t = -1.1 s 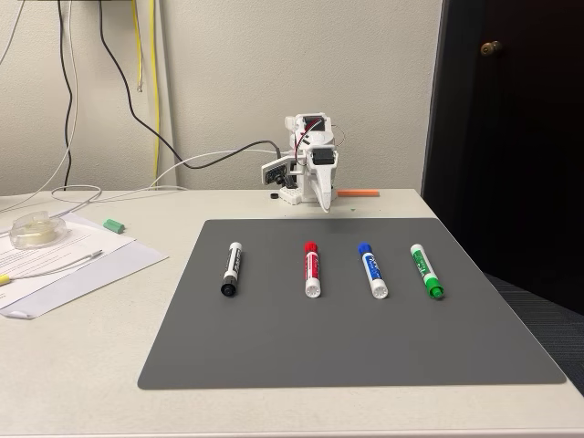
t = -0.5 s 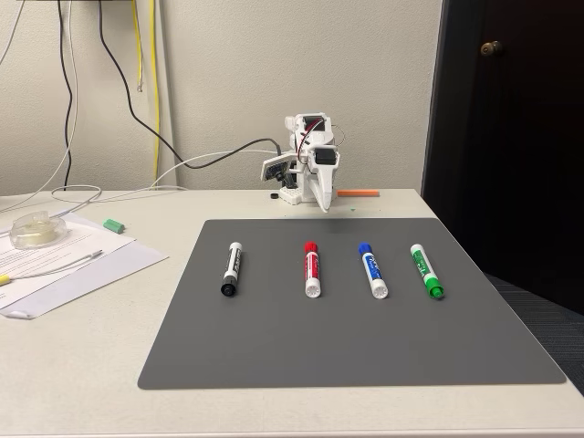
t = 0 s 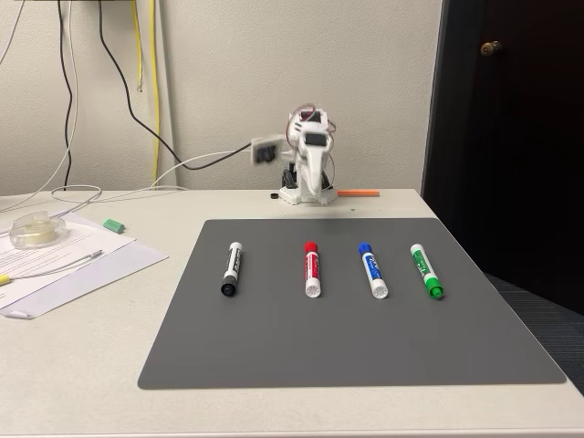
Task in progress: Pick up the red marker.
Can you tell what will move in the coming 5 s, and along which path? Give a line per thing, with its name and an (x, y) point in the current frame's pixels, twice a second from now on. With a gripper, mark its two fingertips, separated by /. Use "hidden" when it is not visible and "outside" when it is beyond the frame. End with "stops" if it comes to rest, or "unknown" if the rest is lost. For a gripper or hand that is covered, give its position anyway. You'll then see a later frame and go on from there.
red marker: (312, 269) (312, 269) (312, 269) (312, 269) (312, 269) (312, 269) (312, 269) (313, 270) (314, 254) (315, 213) (322, 152)
white robot gripper: (315, 197)/(316, 194) (300, 184)/(303, 184) (284, 209)/(288, 207) (297, 228)/(303, 226) (300, 247)/(315, 247) (298, 259)/(324, 260) (298, 267)/(326, 268) (303, 272)/(325, 273) (307, 259)/(324, 259) (307, 217)/(324, 219) (318, 158)/(326, 154)

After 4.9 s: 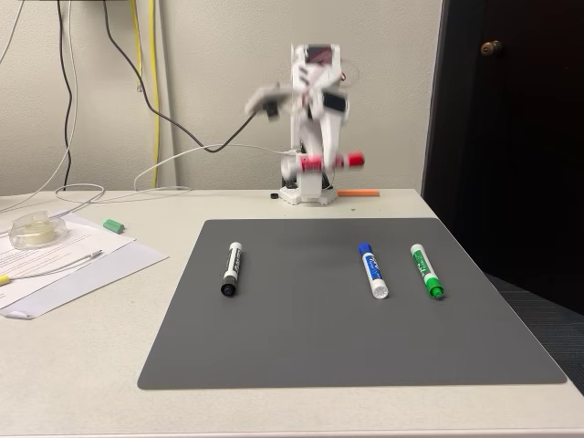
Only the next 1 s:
red marker: (323, 163) (318, 108) (308, 115)
white robot gripper: (318, 169)/(328, 167) (316, 113)/(317, 104) (307, 121)/(307, 110)

